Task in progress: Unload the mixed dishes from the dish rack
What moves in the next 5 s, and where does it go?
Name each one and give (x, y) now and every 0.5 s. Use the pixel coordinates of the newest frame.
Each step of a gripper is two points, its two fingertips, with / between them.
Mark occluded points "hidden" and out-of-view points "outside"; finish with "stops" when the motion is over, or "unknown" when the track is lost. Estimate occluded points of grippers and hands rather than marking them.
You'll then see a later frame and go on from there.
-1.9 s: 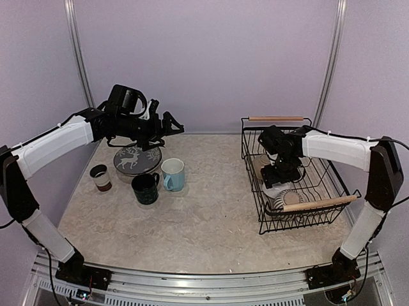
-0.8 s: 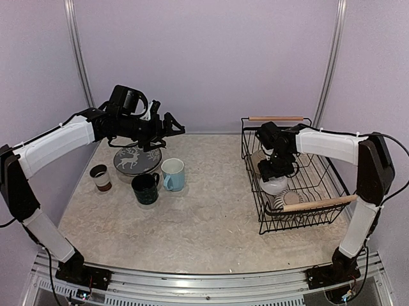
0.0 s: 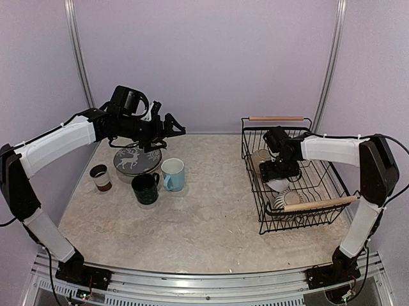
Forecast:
white bowl: (278, 181) (283, 175) (287, 170) (280, 175) (277, 176) (276, 168) (271, 150) (243, 144) (185, 179) (173, 206) (169, 219)
robot's left gripper: (166, 145)/(185, 132) (167, 145)/(185, 133) (168, 146)/(186, 134) (168, 145)/(186, 133) (169, 145)/(186, 133) (169, 145)/(187, 133) (175, 147)/(192, 134) (175, 147)/(194, 138) (130, 114)/(152, 104) (129, 117)/(152, 107) (133, 118)/(155, 109)
robot's right gripper: (265, 179)/(287, 174) (272, 184)/(295, 181) (280, 181)/(293, 180) (284, 172)/(289, 172) (279, 173)/(292, 173) (285, 170)/(286, 170) (291, 150)/(292, 150) (254, 133)/(255, 133) (192, 174)/(193, 173) (180, 209)/(181, 208) (175, 207)/(186, 201)

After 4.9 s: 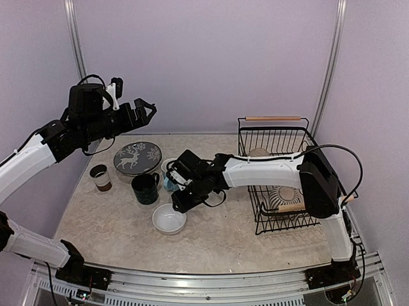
tan bowl with white interior: (259, 161) (259, 161) (259, 161) (259, 161) (259, 160) (258, 160) (258, 158) (256, 157) (260, 157) (277, 159) (292, 170)
robot's left gripper: (132, 118)/(155, 109) (134, 119)/(156, 110) (136, 120)/(158, 111) (139, 123)/(161, 115) (141, 124)/(163, 116) (141, 125)/(164, 117) (142, 126)/(164, 118) (142, 124)/(164, 116) (143, 125)/(165, 116) (144, 126)/(166, 117) (146, 127)/(168, 119)
robot's right gripper: (174, 209)/(184, 204) (202, 155)/(223, 150) (254, 136)/(276, 147) (265, 147)/(281, 163) (260, 154)/(274, 169) (257, 152)/(271, 167) (257, 149)/(269, 166) (259, 149)/(267, 162) (264, 148)/(273, 159) (276, 148)/(289, 155) (286, 161)/(302, 157)

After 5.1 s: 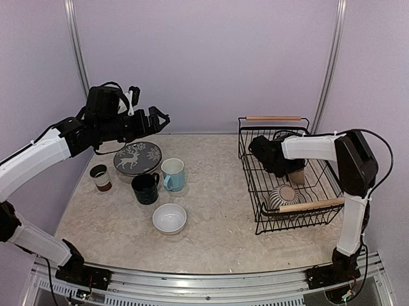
tan bowl with white interior: (295, 173) (293, 173) (291, 173) (288, 172) (284, 169) (288, 147) (239, 147) (186, 191) (170, 208) (169, 211) (169, 213)
robot's left gripper: (147, 128)/(168, 120) (147, 130)/(169, 122) (147, 129)/(169, 121) (147, 130)/(169, 121) (147, 129)/(169, 120) (148, 129)/(170, 120) (148, 129)/(170, 121) (139, 123)/(161, 113) stops
robot's right gripper: (288, 168)/(303, 161) (277, 174)/(299, 164) (276, 151)/(299, 151) (291, 174)/(304, 175) (296, 171)/(297, 172) (301, 151)/(302, 151) (248, 138)/(249, 138) (183, 186)/(183, 186) (178, 201)/(179, 200) (176, 202)/(177, 202) (170, 199)/(176, 193)

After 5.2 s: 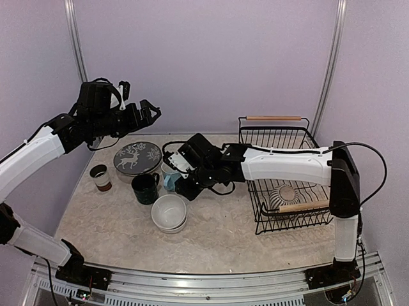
striped mug: (284, 198) (284, 198) (284, 198) (284, 198) (284, 198) (284, 193) (285, 175) (278, 139) (251, 139) (219, 148) (190, 156)
robot's left gripper: (137, 123)/(159, 113) (138, 123)/(159, 113) (140, 125)/(162, 115) (142, 126)/(163, 116) (142, 127)/(163, 117) (142, 127)/(164, 118) (143, 128)/(164, 118) (150, 128)/(170, 120) (196, 131)/(204, 116) (223, 144)/(224, 129) (228, 140)/(227, 136)
robot's right gripper: (176, 192)/(183, 186) (228, 152)/(240, 145) (291, 173)/(305, 171) (288, 203)/(301, 201) (287, 214)/(298, 212) (286, 213)/(289, 212) (288, 193)/(291, 193) (274, 156)/(276, 157) (244, 160)/(246, 160) (217, 174)/(218, 173) (212, 172)/(212, 171)

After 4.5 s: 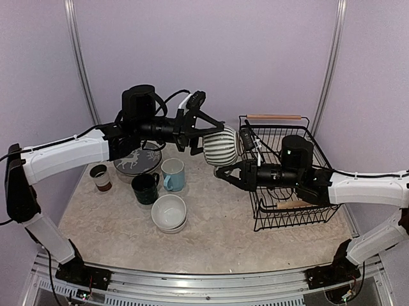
striped mug: (221, 148) (191, 155) (161, 163) (133, 173) (121, 207) (122, 221) (126, 223) stops
robot's left gripper: (222, 143)/(223, 128) (227, 141)/(226, 136) (215, 142)/(215, 139) (140, 169)/(142, 167) (127, 207)/(130, 206) (136, 216)/(139, 215) (139, 220)/(142, 218) (128, 214)/(140, 207) (105, 166)/(126, 153) (96, 128)/(114, 122) (80, 110)/(96, 106)
robot's right gripper: (217, 174)/(218, 173) (212, 172)/(213, 171) (211, 173)/(218, 166) (222, 169)/(239, 161) (244, 150)/(265, 144) (257, 145)/(277, 141) (260, 145)/(280, 141) (265, 146)/(286, 142) (283, 146)/(305, 141) (285, 144)/(308, 139) (305, 137)/(325, 134)

